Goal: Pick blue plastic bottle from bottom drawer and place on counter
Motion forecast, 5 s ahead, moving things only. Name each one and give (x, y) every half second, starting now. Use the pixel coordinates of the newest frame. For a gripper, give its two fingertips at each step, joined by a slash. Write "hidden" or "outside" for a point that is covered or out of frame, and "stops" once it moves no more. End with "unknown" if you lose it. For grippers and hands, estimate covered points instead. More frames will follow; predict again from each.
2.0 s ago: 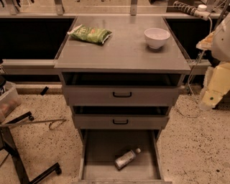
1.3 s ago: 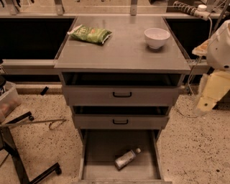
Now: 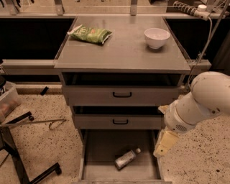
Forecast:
robot gripper: (158, 108)/(155, 156) (152, 110)/(152, 155) (145, 112)/(149, 153) (141, 117)/(147, 155) (140, 123)/(146, 161) (136, 130)/(143, 166) (128, 142)/(135, 176) (127, 144)/(133, 178) (124, 144)/(130, 177) (122, 142)/(127, 173) (121, 141)/(125, 170)

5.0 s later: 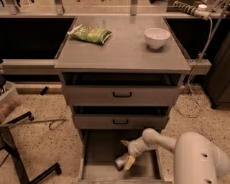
robot gripper: (121, 141)/(125, 170) (120, 142)/(125, 170) (119, 142)/(124, 170) (119, 143)/(123, 172) (117, 144)/(121, 172) (117, 144)/(121, 172) (119, 145)/(123, 171) (122, 146)/(126, 172) (123, 148)/(126, 170) (123, 153)/(124, 167) (125, 153)/(125, 165)

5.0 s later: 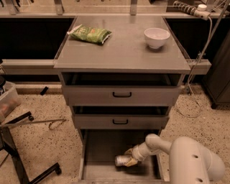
clear plastic bottle with blue-white label: (128, 159) (136, 153) (150, 145) (153, 136) (156, 128) (160, 117) (169, 102) (162, 68) (147, 51) (129, 42) (111, 34)
robot gripper: (125, 153)/(125, 165) (132, 147)/(133, 160) (146, 137)/(147, 153) (148, 128)/(150, 145) (150, 118)/(152, 137) (154, 107)/(157, 128) (161, 90)/(165, 115) (152, 55)/(156, 81) (138, 38)/(143, 63) (122, 30)/(127, 54) (105, 22)/(112, 44)

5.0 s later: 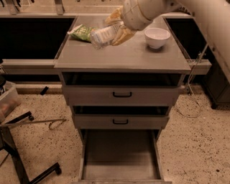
clear plastic bottle with blue-white label: (111, 34) (111, 38) (112, 41) (110, 45) (109, 49) (107, 53) (107, 54) (107, 54) (107, 54) (106, 54) (105, 54)
robot gripper: (105, 22)/(112, 44) (105, 27)/(112, 47) (105, 32)/(113, 50) (103, 36)/(110, 54) (101, 40)/(107, 57) (100, 43)/(105, 60) (100, 44)/(105, 61) (100, 44)/(105, 61) (99, 43)/(105, 64) (104, 30)/(112, 70) (110, 26)/(118, 66)

